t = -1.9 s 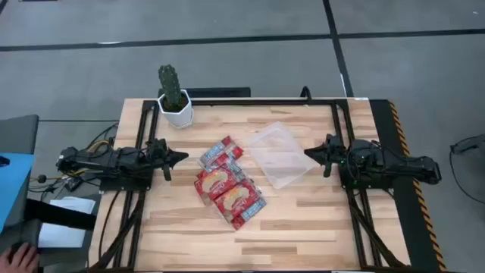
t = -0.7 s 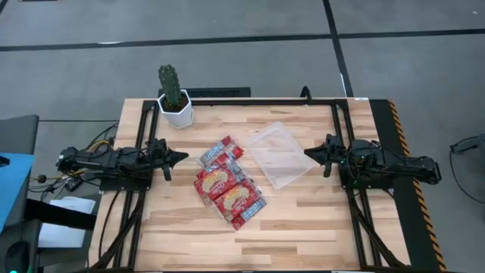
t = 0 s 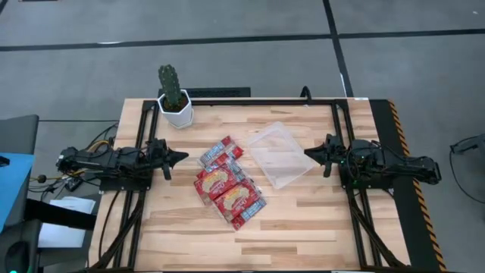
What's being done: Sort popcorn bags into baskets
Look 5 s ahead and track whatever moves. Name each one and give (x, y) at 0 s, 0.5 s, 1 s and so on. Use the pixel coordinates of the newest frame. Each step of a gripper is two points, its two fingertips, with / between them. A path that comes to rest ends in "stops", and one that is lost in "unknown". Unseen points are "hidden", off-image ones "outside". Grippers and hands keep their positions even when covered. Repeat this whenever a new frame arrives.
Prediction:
robot's left gripper: (189, 154)/(189, 154) (186, 146)/(186, 146) (179, 135)/(179, 135) (177, 132)/(175, 132) (179, 137)/(179, 137) (192, 153)/(193, 154) (202, 169)/(205, 172) (207, 169)/(210, 174) (213, 175)/(215, 179) (214, 175)/(216, 179) (216, 180)/(218, 185)
robot's right gripper: (304, 153)/(304, 150) (304, 152)/(304, 149) (305, 147)/(305, 146) (310, 137)/(309, 135) (282, 180)/(282, 176) (276, 221)/(281, 221) (241, 217)/(247, 221) (235, 208)/(241, 211) (243, 207)/(250, 211) (240, 202)/(248, 205) (244, 201)/(251, 204)

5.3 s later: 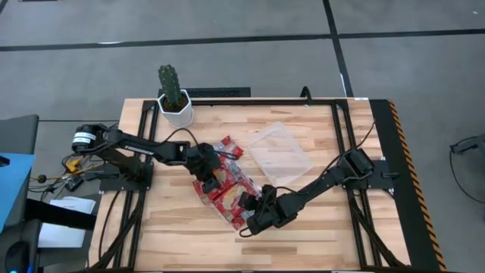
red popcorn bag with yellow logo: (234, 199) (227, 197) (226, 196) (225, 194) (225, 193) (242, 174) (246, 160) (277, 140) (278, 139) (276, 141) (274, 141)
red popcorn bag with yellow logo: (214, 182) (208, 177) (208, 176) (205, 178) (202, 180) stops
red and blue popcorn bag: (238, 194) (230, 192) (230, 190) (230, 190) (230, 190) (246, 185) (262, 190) stops
red and blue popcorn bag: (244, 209) (231, 207) stops
red and blue popcorn bag: (218, 172) (211, 168) (210, 168) stops
red and blue popcorn bag: (224, 184) (215, 182) stops
robot's left gripper: (219, 183)/(221, 187) (221, 185)/(223, 190) (219, 189)/(221, 194) (218, 190)/(220, 195) (217, 186)/(219, 190) (217, 172)/(218, 176) (214, 169)/(216, 174) stops
robot's right gripper: (244, 200)/(251, 203) (234, 202)/(240, 205) (229, 195)/(235, 198) (231, 195)/(232, 196) (233, 195)/(234, 195) (254, 172)/(255, 172) (249, 163)/(250, 164) (283, 143)/(285, 143) (283, 141)/(284, 141) (281, 142)/(283, 142) (278, 139)/(286, 141)

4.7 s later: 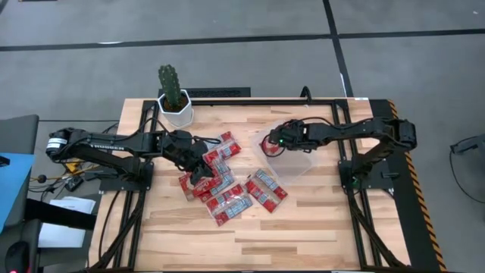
robot's left gripper: (213, 170)/(215, 175) (213, 169)/(215, 174) (216, 169)/(217, 174) (236, 184)/(237, 188) (243, 187)/(244, 190) (247, 184)/(248, 188) (248, 180)/(249, 184) (248, 173)/(250, 178) (249, 179)/(252, 184) (251, 175)/(254, 181) (248, 179)/(251, 184)
robot's right gripper: (280, 141)/(284, 142) (276, 135)/(286, 138) (273, 155)/(281, 156) (275, 207)/(282, 209) (271, 206)/(278, 208) (276, 209)/(282, 210) (277, 201)/(289, 204) (272, 206)/(283, 209) (273, 204)/(285, 208) (271, 199)/(283, 203) (268, 196)/(279, 201)

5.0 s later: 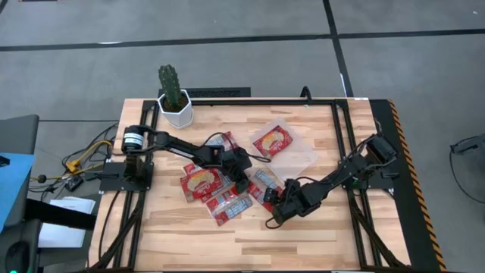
red popcorn bag with yellow logo: (201, 184) (201, 184) (200, 184) (196, 185) (190, 187) stops
red and blue popcorn bag: (265, 190) (265, 190) (264, 191) (265, 190) (263, 183) (275, 173) (288, 164) (300, 155) (295, 160) (292, 161) (290, 162)
red and blue popcorn bag: (229, 205) (228, 206) (228, 207) (224, 211) (221, 215) stops
red and blue popcorn bag: (206, 170) (206, 170) (205, 170) (201, 171) (196, 172) stops
red and blue popcorn bag: (212, 182) (211, 182) (211, 183) (206, 185) stops
robot's left gripper: (248, 179)/(251, 184) (248, 185)/(250, 190) (248, 186)/(250, 191) (243, 189)/(245, 193) (236, 181)/(238, 186) (230, 176)/(231, 181) (226, 177)/(226, 182) (232, 167)/(234, 172) (234, 162)/(236, 167) (234, 156)/(236, 161) (214, 143)/(218, 149)
robot's right gripper: (268, 196)/(279, 201) (268, 195)/(278, 199) (273, 196)/(276, 197) (274, 198)/(275, 198) (273, 189)/(273, 189) (280, 166)/(280, 166) (303, 148)/(303, 148) (310, 151)/(310, 151) (305, 153)/(305, 152) (301, 154)/(303, 149) (296, 144)/(303, 137)

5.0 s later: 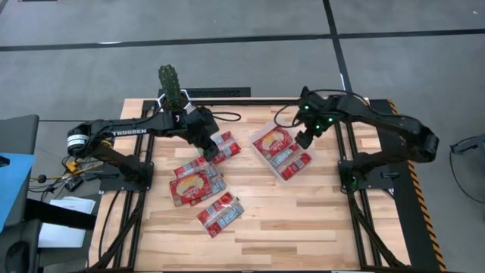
red popcorn bag with yellow logo: (190, 187) (190, 187) (186, 192) (181, 196) (176, 198) (172, 198) stops
red and blue popcorn bag: (220, 149) (220, 149) (221, 160) (222, 170) (223, 173) (223, 172) (223, 173) (223, 169) (225, 167) (226, 165) (228, 162)
red and blue popcorn bag: (196, 172) (196, 172) (194, 177) (192, 182) (188, 183) (182, 181) stops
red and blue popcorn bag: (203, 187) (203, 187) (201, 194) (198, 202) (196, 207) stops
robot's left gripper: (214, 143)/(218, 149) (213, 131)/(216, 136) (213, 143)/(216, 148) (214, 164)/(215, 166) (215, 171)/(215, 171) (218, 165)/(218, 165) (220, 169)/(220, 169) (218, 163)/(218, 163) (217, 162)/(217, 162) (217, 161)/(217, 161) (220, 159)/(220, 159)
robot's right gripper: (296, 144)/(303, 137) (288, 156)/(296, 149) (272, 180)/(280, 173) (253, 195)/(262, 189) (248, 186)/(258, 182) (249, 172)/(258, 171) (241, 173)/(249, 164) (240, 168)/(245, 159) (239, 161)/(242, 152) (239, 156)/(242, 145) (239, 156)/(241, 144)

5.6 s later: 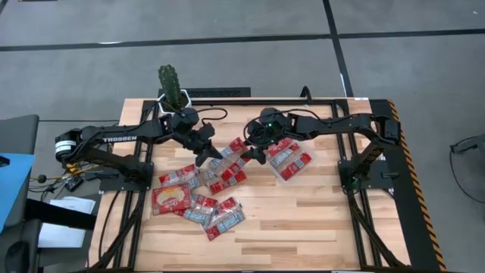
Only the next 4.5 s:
red and blue popcorn bag: (230, 159) (231, 158) (240, 153) (256, 144) (273, 135) (272, 140) stops
robot's left gripper: (223, 157)/(223, 157) (223, 156)/(223, 156) (222, 152)/(223, 154) (220, 150)/(222, 155) (220, 148)/(222, 153) (220, 147)/(223, 152) (214, 152)/(217, 159) (217, 158)/(220, 166) (220, 171)/(221, 178) (220, 175)/(220, 176)
robot's right gripper: (240, 157)/(241, 146) (241, 153)/(241, 150) (246, 142)/(246, 142) (274, 124)/(274, 124) (280, 127)/(280, 127) (278, 134)/(280, 132) (282, 123)/(287, 118) (279, 149)/(284, 142) (271, 190)/(277, 181) (257, 201)/(263, 194)

